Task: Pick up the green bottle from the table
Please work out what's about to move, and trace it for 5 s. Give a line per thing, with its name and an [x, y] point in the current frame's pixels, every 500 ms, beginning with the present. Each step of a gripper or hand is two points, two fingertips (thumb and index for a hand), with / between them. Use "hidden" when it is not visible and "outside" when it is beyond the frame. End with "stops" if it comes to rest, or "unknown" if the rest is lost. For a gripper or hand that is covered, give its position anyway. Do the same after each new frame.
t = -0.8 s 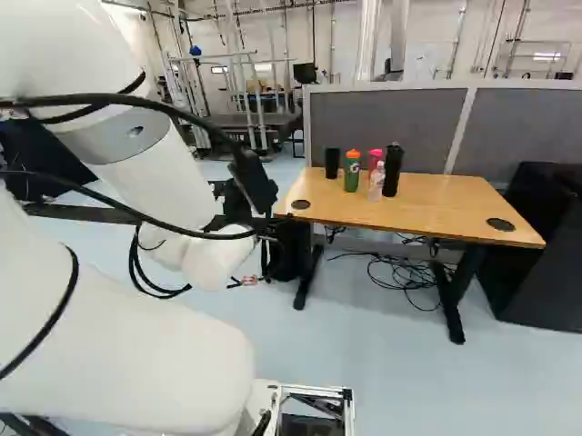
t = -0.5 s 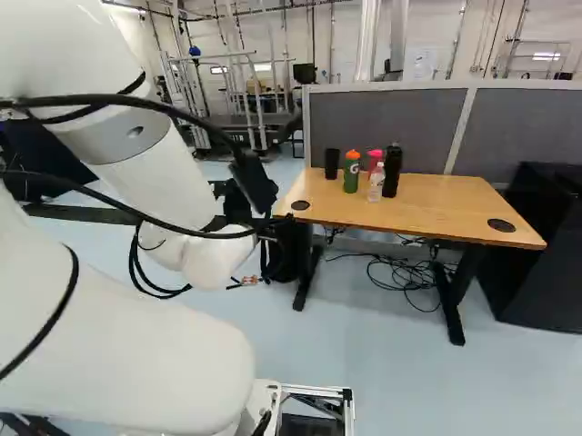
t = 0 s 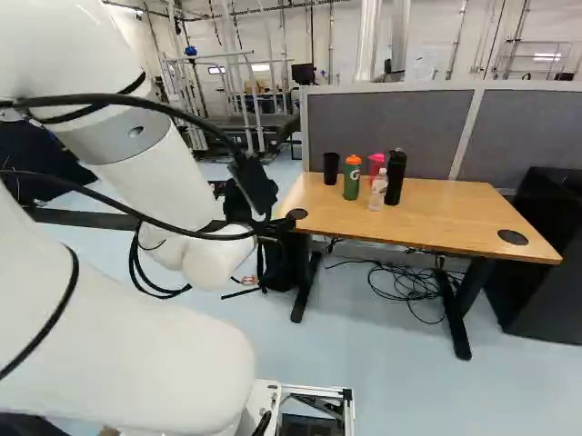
green bottle with orange cap: [352, 177] [353, 187] [349, 199] [347, 206] stops
black robot gripper: [293, 221]/[273, 189] [294, 221]/[273, 189] [294, 221]/[273, 189] [298, 217]/[277, 185] [306, 212]/[290, 178] [321, 215]/[309, 180] [336, 221]/[324, 185] [346, 221]/[330, 183] [354, 215]/[337, 179] [359, 211]/[344, 177] [358, 205]/[346, 176]
human hand on the left: outside outside [45, 233]/[52, 232] outside outside outside outside outside [54, 204]/[69, 205] [62, 204]/[79, 203] [59, 205]/[78, 205]
human hand on the right: outside outside outside outside outside outside outside [42, 209]/[64, 229] [49, 210]/[76, 230] [53, 212]/[82, 233] [57, 211]/[79, 237]

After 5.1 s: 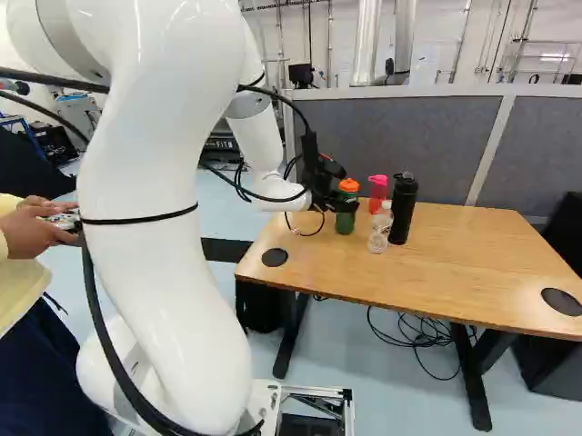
green bottle with orange cap: [346, 206] [346, 198] [346, 193] [341, 196] [337, 199] [331, 200] [321, 202] [304, 207] [291, 212] [283, 218] [275, 223]
black robot gripper: [358, 204]/[346, 175] [358, 197]/[346, 167] [358, 193]/[345, 163] [354, 196]/[339, 167] [351, 199]/[334, 172] [345, 199]/[330, 172] [334, 200]/[321, 174] [317, 204]/[307, 177] [303, 210]/[294, 181] [295, 214]/[286, 185] [286, 218]/[278, 189]
human hand on the left: [57, 205]/[77, 205] [49, 202]/[66, 202] outside outside outside outside outside outside [55, 220]/[67, 220] [51, 217]/[65, 217] [48, 215]/[64, 214]
human hand on the right: [58, 211]/[77, 238] [56, 207]/[70, 235] outside outside outside outside outside outside outside outside [39, 220]/[60, 237]

